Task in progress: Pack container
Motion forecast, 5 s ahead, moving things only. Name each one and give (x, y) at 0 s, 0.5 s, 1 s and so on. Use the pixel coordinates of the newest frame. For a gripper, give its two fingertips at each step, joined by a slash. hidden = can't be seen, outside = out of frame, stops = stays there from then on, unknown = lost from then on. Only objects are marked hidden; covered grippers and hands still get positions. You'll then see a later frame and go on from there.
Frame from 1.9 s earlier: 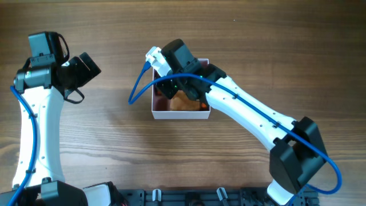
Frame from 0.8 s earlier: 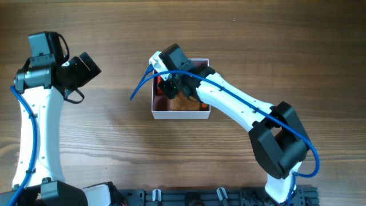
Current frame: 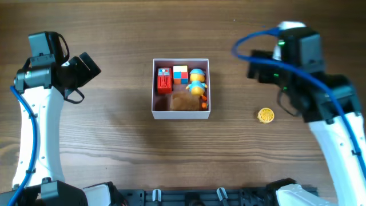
round yellow lattice toy: (265, 115) (265, 115) (265, 116) (263, 115) (261, 113) (260, 111) (230, 75) hidden hidden (165, 102) (165, 102)
robot's left gripper: (70, 87)/(94, 68) (70, 87)/(94, 68) (70, 88)/(95, 69) (70, 88)/(95, 69) (70, 88)/(95, 69) (70, 88)/(95, 69) (70, 88)/(95, 69) (70, 88)/(95, 70) (70, 88)/(95, 70) (70, 88)/(95, 70) (87, 78)/(115, 66)
robot's right gripper: (255, 58)/(291, 62) (259, 102)/(284, 116) (249, 108)/(272, 121) (252, 110)/(269, 120) (254, 111)/(266, 118) (255, 109)/(265, 115) (251, 84)/(264, 86) (170, 91)/(179, 80) (163, 96)/(171, 86) (161, 100)/(172, 85) (214, 45)/(244, 42)

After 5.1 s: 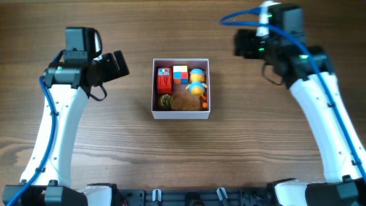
robot's left gripper: (95, 73)/(124, 64) (93, 83)/(123, 75) (84, 123)/(115, 117) (84, 123)/(115, 117) (84, 124)/(115, 117) (84, 124)/(115, 117) (84, 124)/(115, 117) (84, 125)/(115, 118) (87, 124)/(116, 119) (90, 107)/(119, 105) (94, 111)/(122, 108)
robot's right gripper: (240, 37)/(265, 38) (265, 60)/(298, 63) (269, 112)/(300, 118) (269, 110)/(296, 121) (260, 110)/(289, 112) (254, 107)/(286, 101) stops

